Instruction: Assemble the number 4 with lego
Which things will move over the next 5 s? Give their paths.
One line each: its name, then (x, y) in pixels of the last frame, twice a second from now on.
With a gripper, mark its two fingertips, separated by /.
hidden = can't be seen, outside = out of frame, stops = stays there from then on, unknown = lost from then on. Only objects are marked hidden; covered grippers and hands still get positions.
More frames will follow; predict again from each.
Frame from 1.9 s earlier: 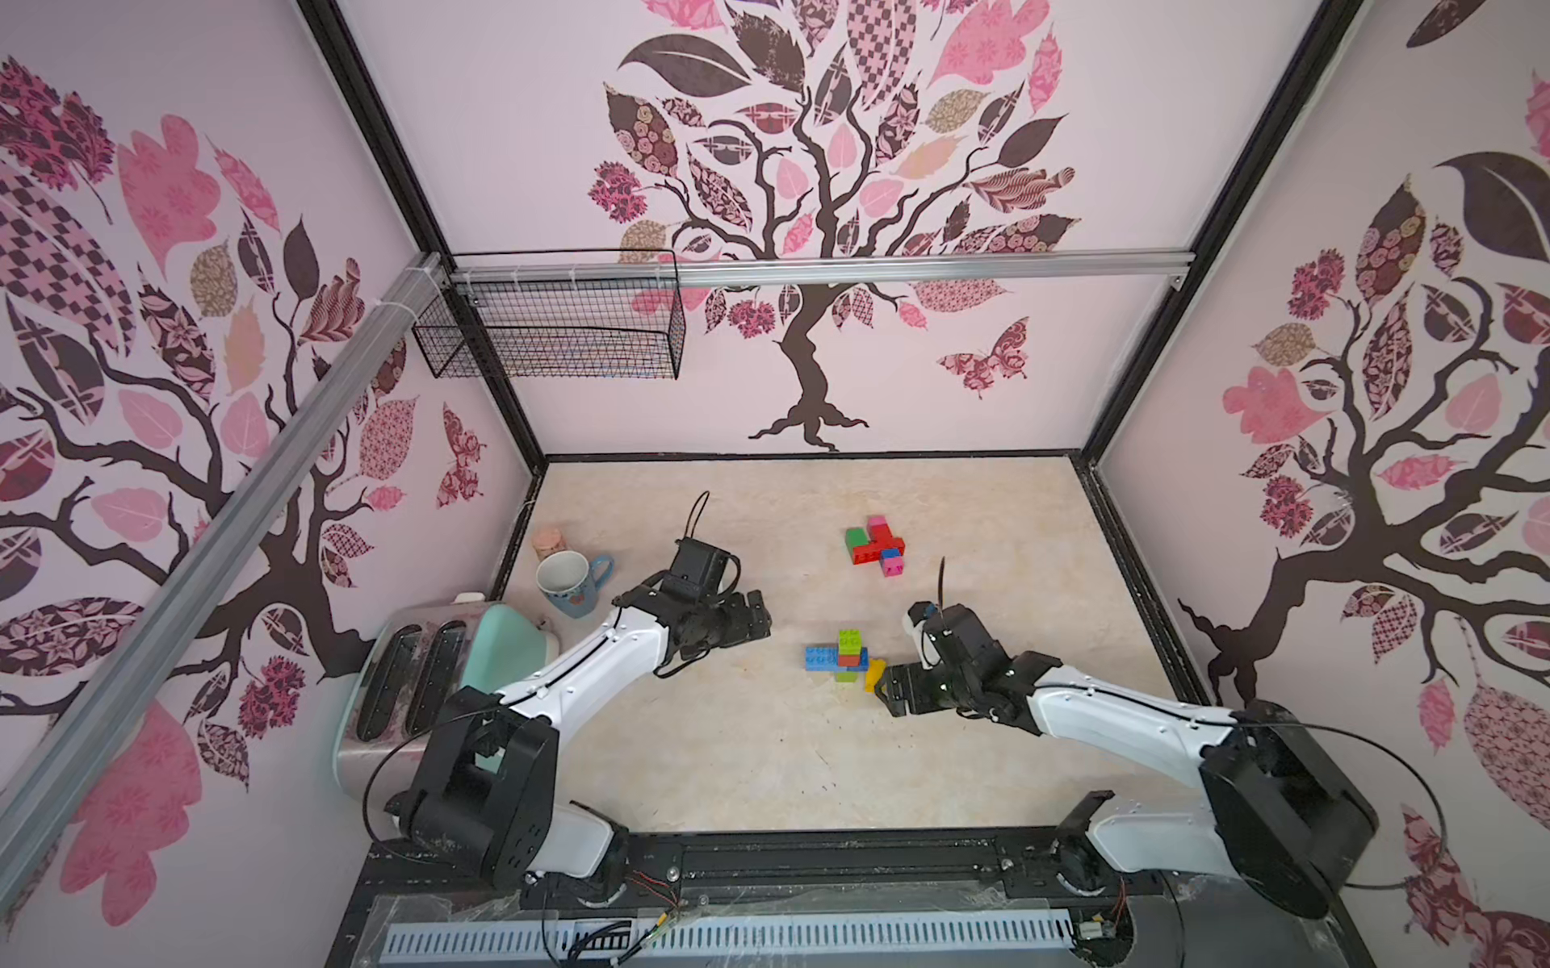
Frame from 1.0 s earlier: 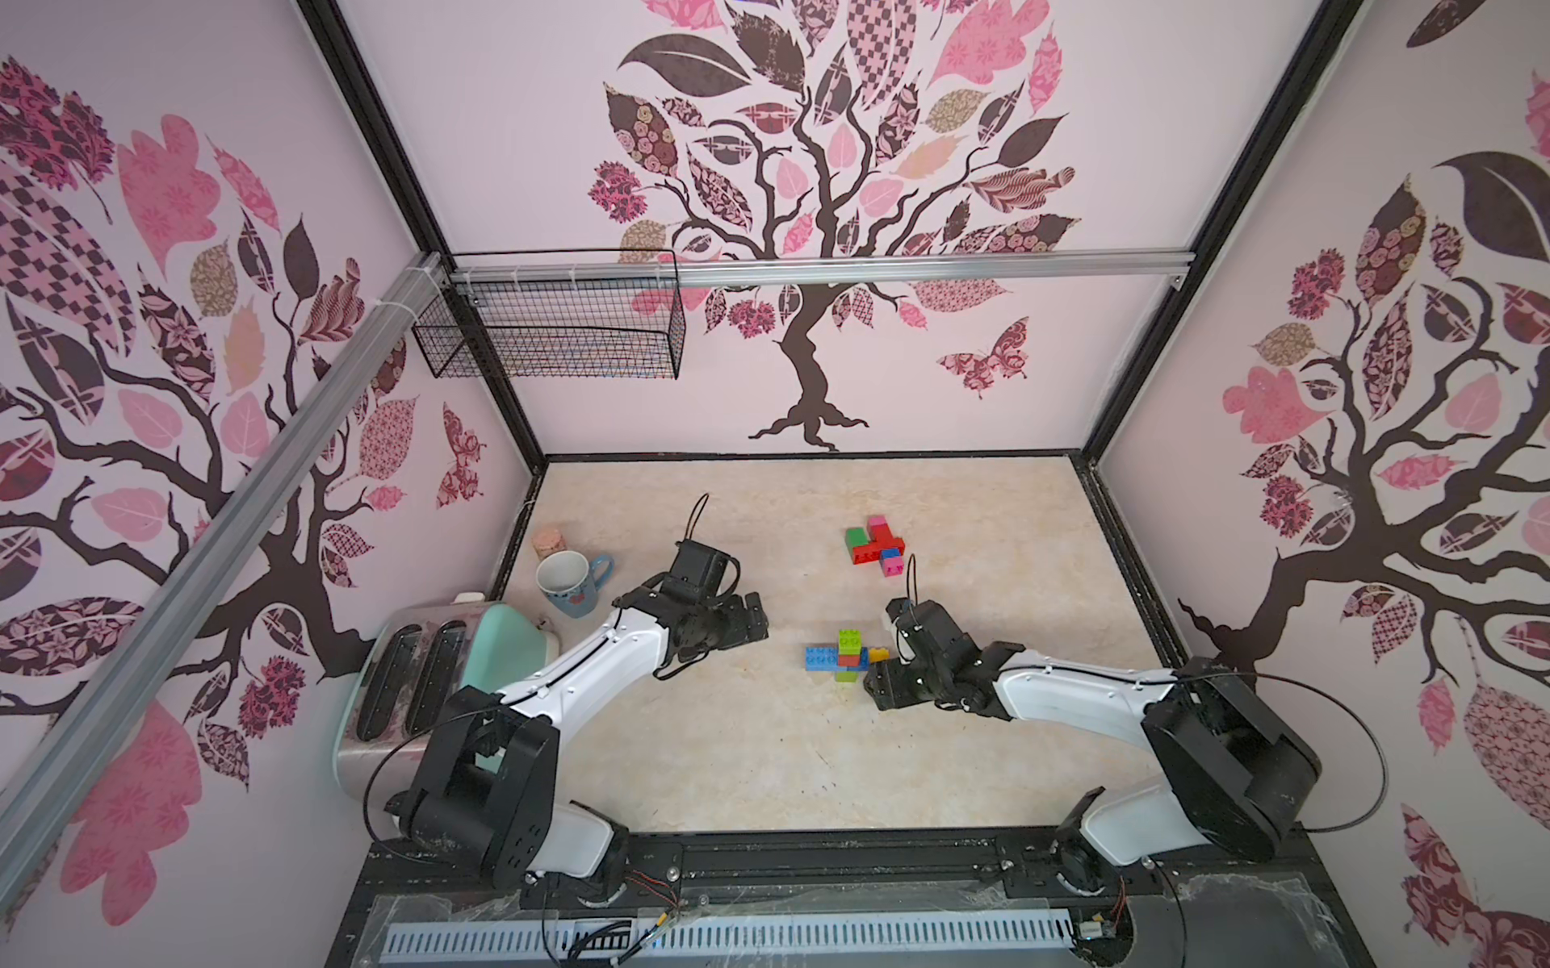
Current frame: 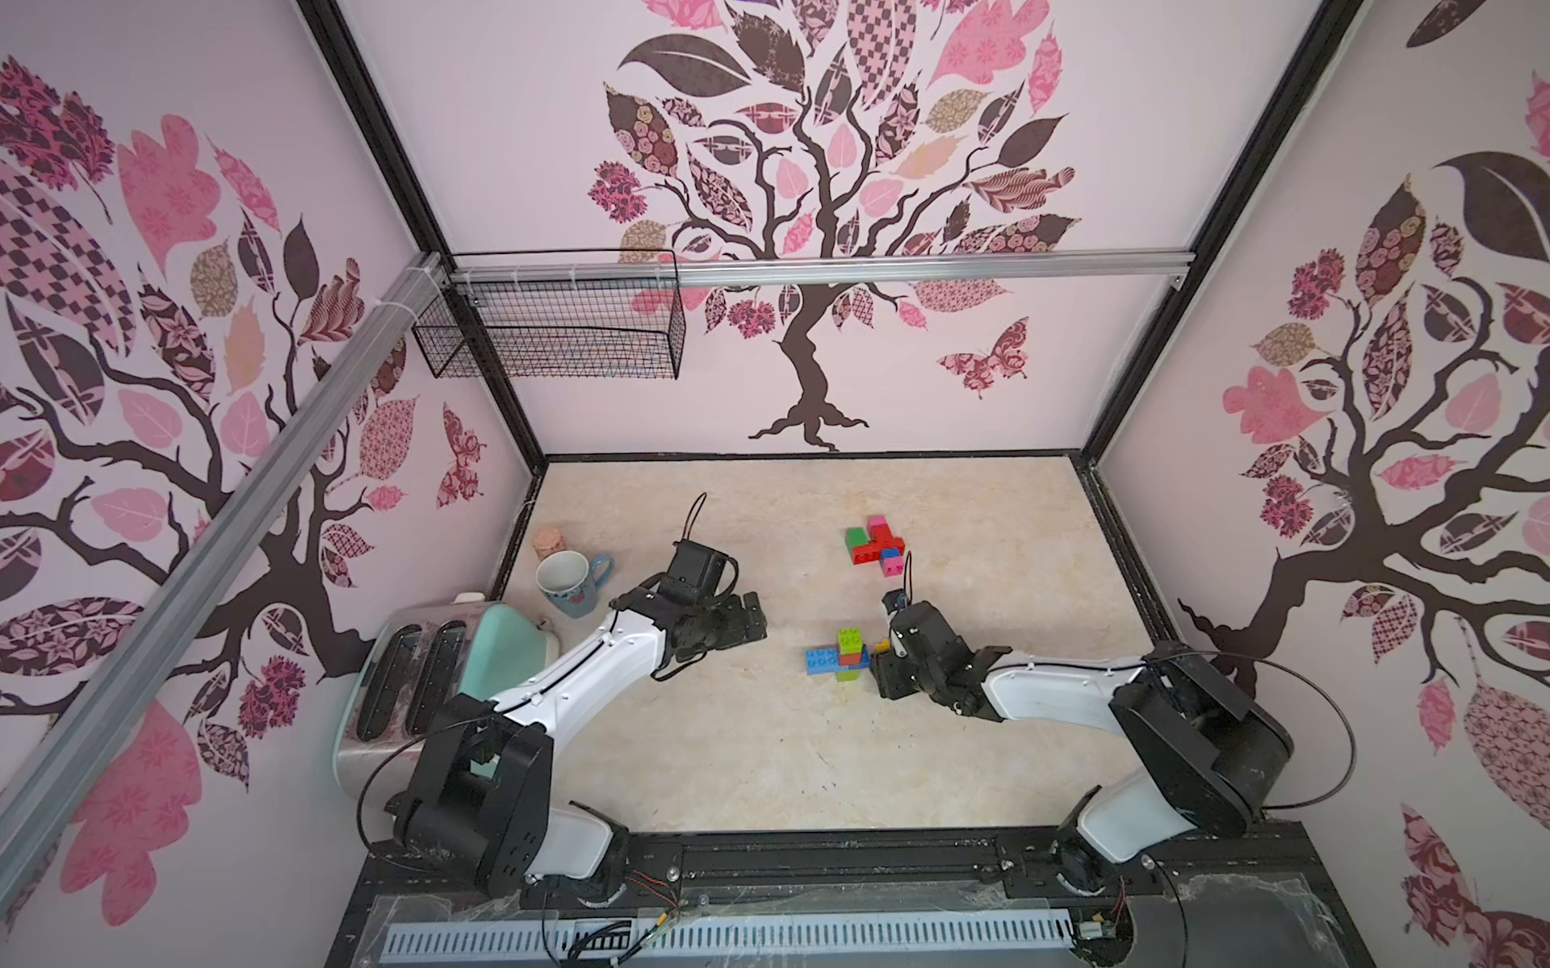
yellow lego brick: (884, 658) (908, 639) (889, 612) (865, 595) (857, 588) (848, 595) hidden hidden hidden hidden hidden
robot's left gripper: (711, 637)/(763, 622) (721, 632)/(774, 620) (807, 590)/(849, 589) (832, 572)/(858, 573) (850, 577)/(870, 579) (839, 586)/(849, 587) (724, 651)/(739, 651) (725, 664)/(742, 666) (724, 667)/(745, 669) (704, 676)/(737, 676) (705, 677)/(751, 681)
robot's right gripper: (870, 666)/(902, 655) (898, 643)/(915, 638) (875, 623)/(889, 609) (848, 603)/(865, 588) (842, 594)/(859, 580) (834, 606)/(854, 587) (884, 615)/(946, 590) (911, 611)/(977, 594) stops

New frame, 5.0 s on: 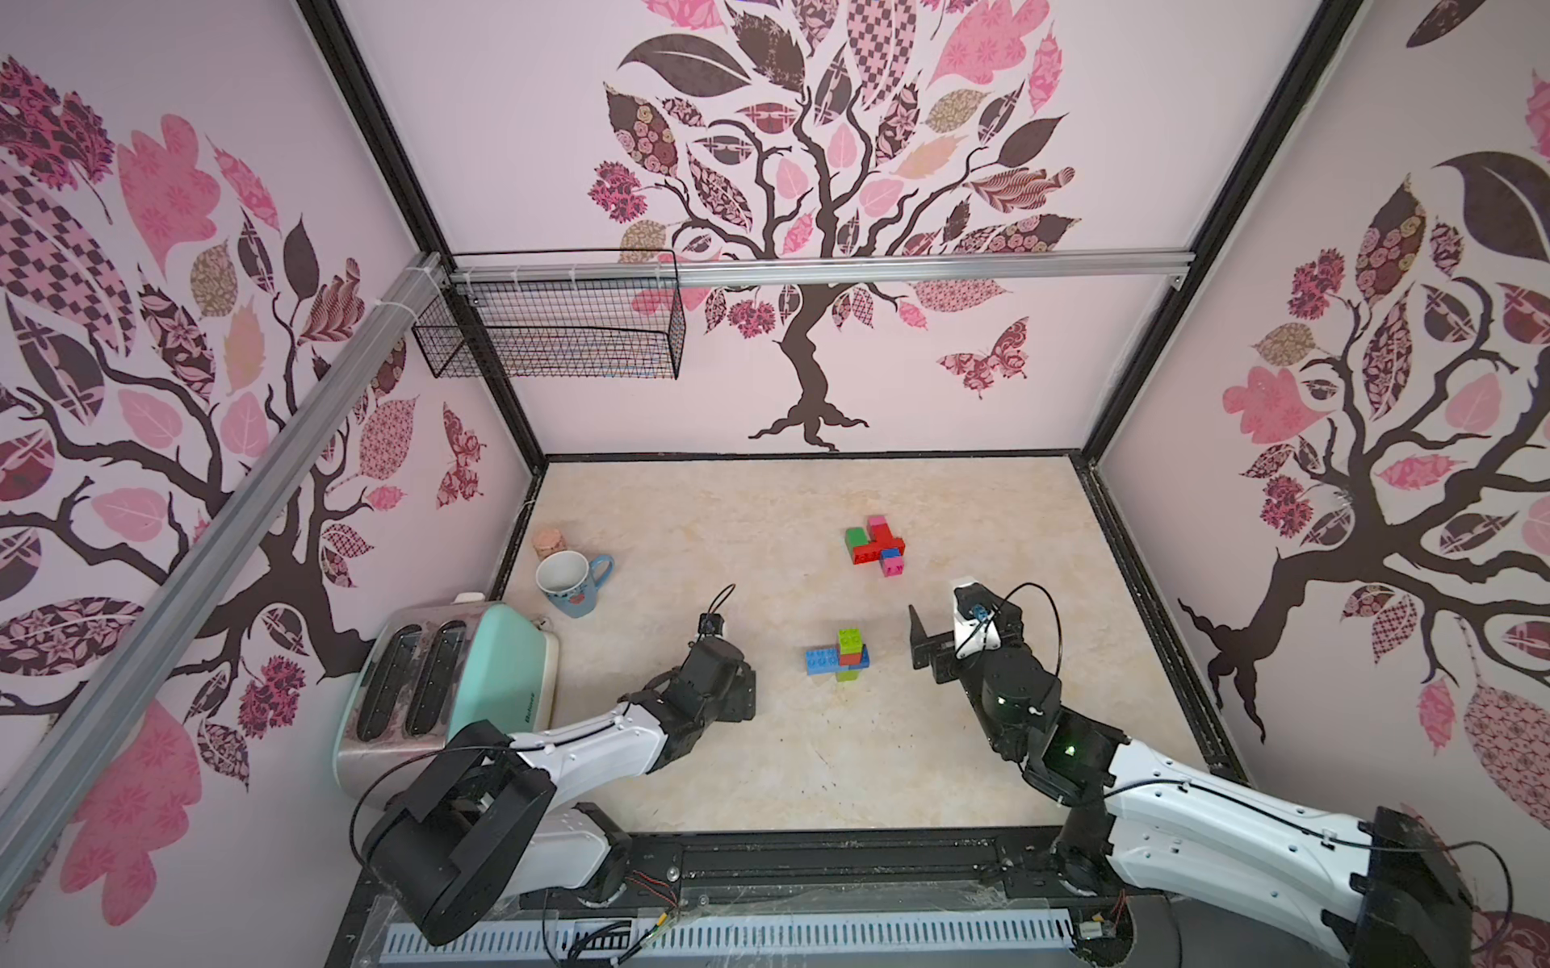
yellow lego brick: hidden hidden hidden (760, 682) (760, 681) (760, 679) (745, 664) (720, 641) (734, 624) (760, 632) (765, 634)
robot's left gripper: (705, 677)/(751, 681) (740, 668)/(761, 673) (761, 672)/(793, 686) (755, 669)/(787, 684) (757, 675)/(783, 688) (762, 680)/(776, 687) (755, 668)/(770, 674) (720, 635)/(736, 636) (736, 625)/(752, 626) (759, 627)/(775, 629) (763, 629)/(778, 631)
robot's right gripper: (909, 608)/(976, 589) (909, 605)/(977, 585) (914, 604)/(983, 585) (913, 605)/(982, 585) (914, 602)/(983, 582) (911, 604)/(979, 583) (905, 580)/(970, 582) (908, 580)/(945, 594) (838, 629)/(886, 621) (828, 639)/(872, 625) (837, 646)/(868, 632)

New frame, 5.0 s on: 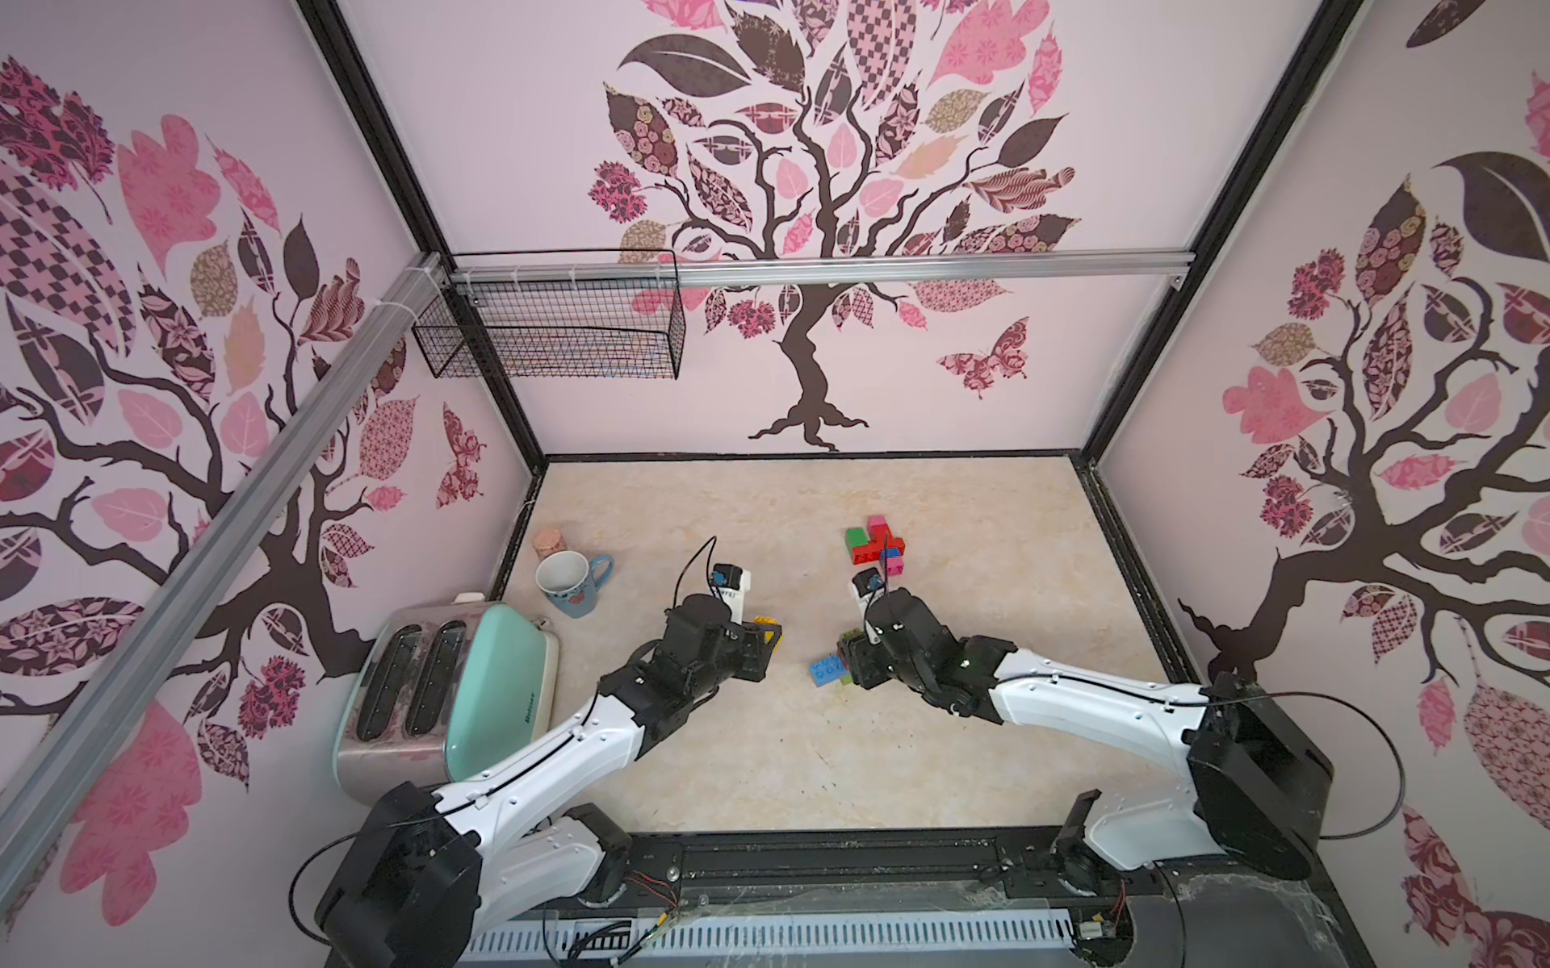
yellow lego brick: (765, 634) (765, 634) (773, 638) (786, 645) (804, 649) (819, 651) (820, 657) stops
robot's left gripper: (763, 629)/(778, 631) (764, 630)/(780, 632) (760, 625)/(776, 628) (774, 626)/(790, 632) (809, 645)/(821, 657) (824, 645)/(834, 659) (825, 656)/(835, 669) stops

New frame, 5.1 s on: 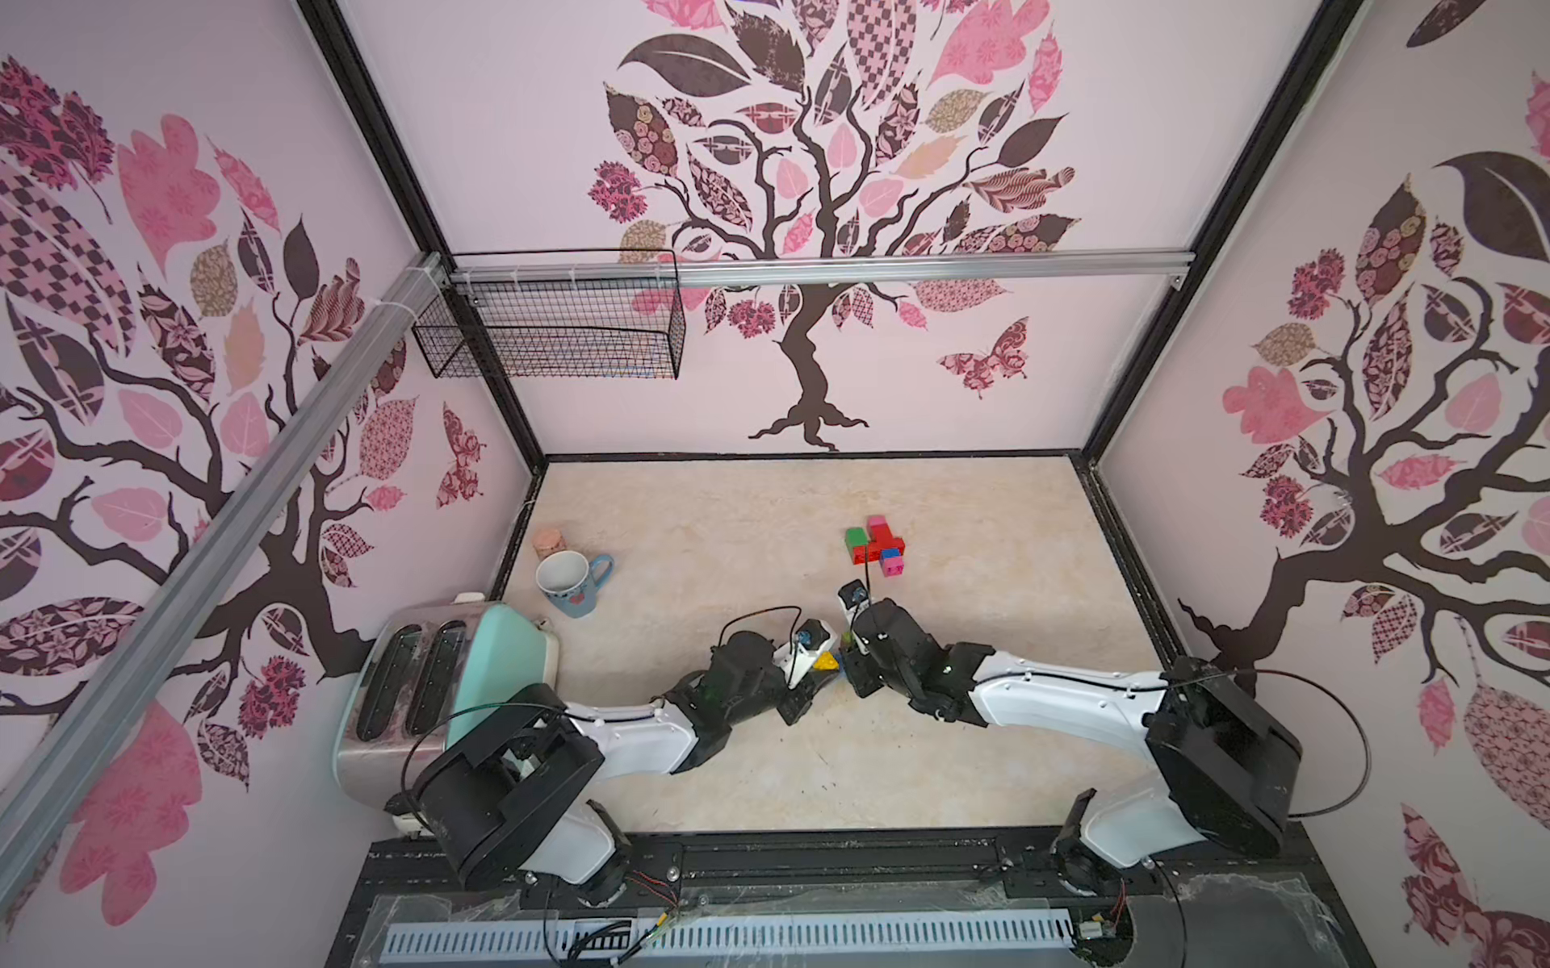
yellow lego brick: (823, 663) (826, 660) (828, 658) (828, 658) (828, 658) (828, 659) (828, 661) (825, 658) (810, 646) (794, 634) (765, 588)
blue, lime and red lego assembly: (845, 663) (845, 663) (845, 663) (845, 663) (845, 663) (845, 663) (845, 663) (842, 660) (828, 643) (814, 627) (782, 584)
robot's left gripper: (825, 659)/(836, 674) (830, 655)/(840, 670) (829, 655)/(840, 670) (828, 654)/(839, 669) (829, 653)/(839, 668) (816, 655)/(835, 679) (818, 664)/(834, 687) (823, 662)/(833, 678) (817, 655)/(828, 669) (789, 641)/(802, 652) (748, 595)/(763, 596)
robot's right gripper: (842, 654)/(860, 644) (842, 654)/(860, 644) (842, 654)/(860, 644) (842, 654)/(859, 644) (842, 654)/(860, 643) (842, 653)/(860, 643) (842, 652)/(860, 643) (842, 652)/(860, 643) (849, 673)/(885, 652) (888, 629)/(948, 615) (921, 607)/(981, 613)

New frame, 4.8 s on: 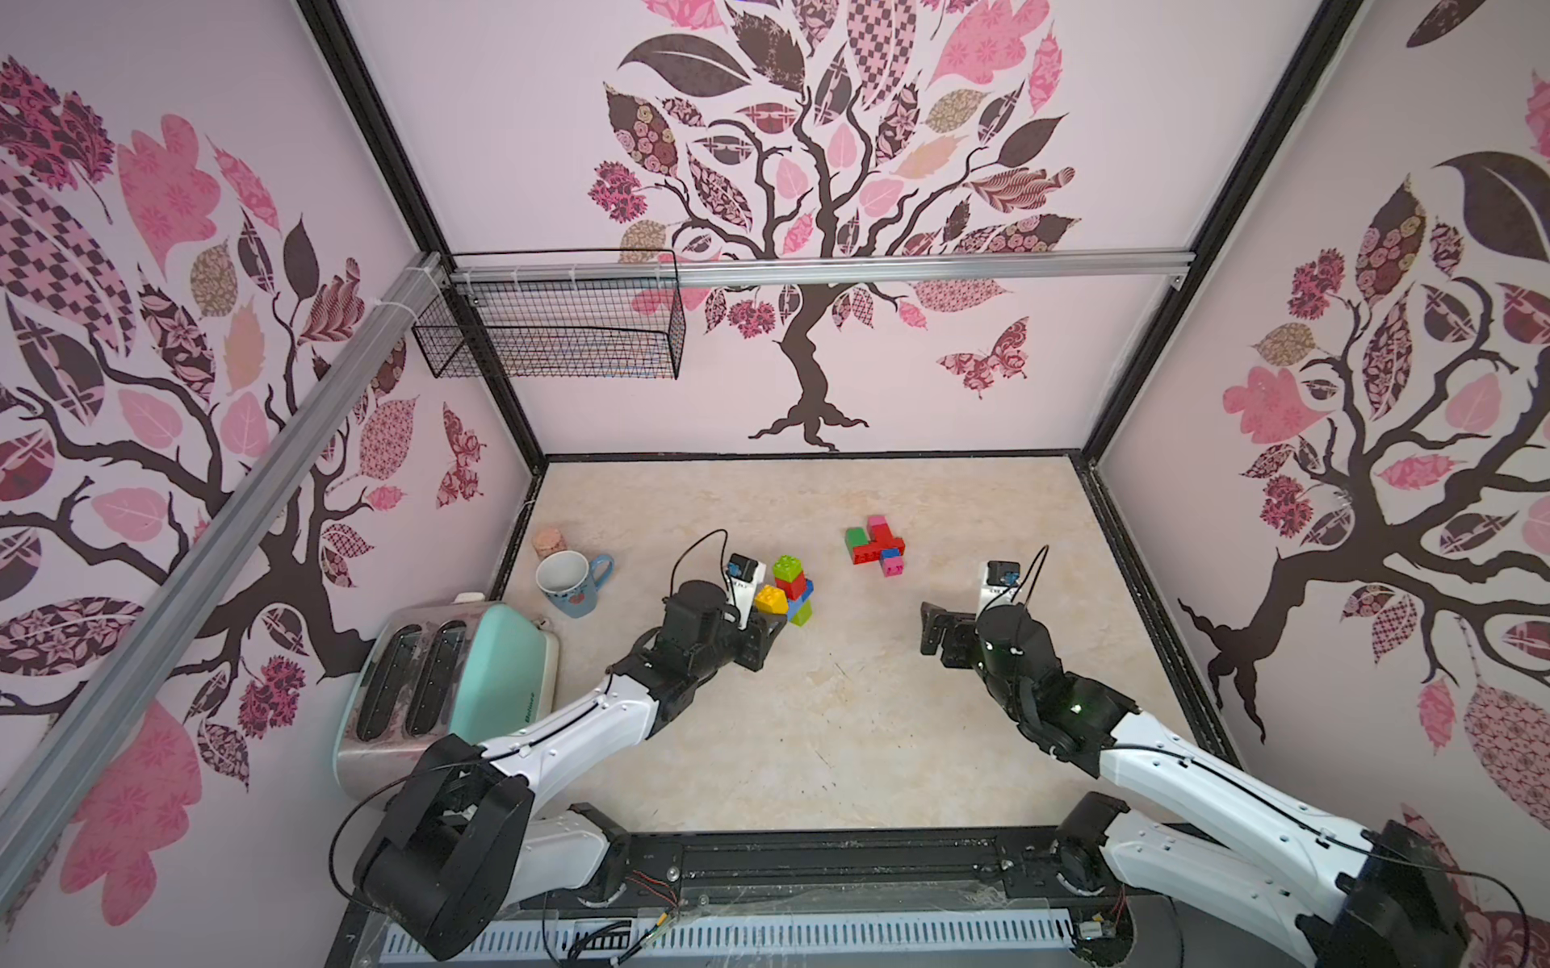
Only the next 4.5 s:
yellow lego brick: (770, 600) (756, 571) (756, 557) stops
blue, lime and red lego assembly: (787, 593) (775, 570) (776, 561) stops
robot's left gripper: (768, 612)/(783, 618) (747, 583)/(760, 578) (771, 577)/(780, 567) (770, 573)/(776, 562) (762, 576)/(772, 558) (739, 564)/(760, 540) (639, 533)/(691, 517) (579, 584)/(637, 572) (604, 578)/(660, 574) (594, 578)/(649, 571)
robot's right gripper: (922, 606)/(982, 610) (925, 599)/(981, 610) (913, 603)/(965, 612) (911, 605)/(963, 614) (911, 606)/(964, 615) (972, 558)/(1035, 575) (1016, 566)/(1078, 584) (1009, 588)/(1068, 601) (1003, 575)/(1062, 586) (1003, 574)/(1062, 585)

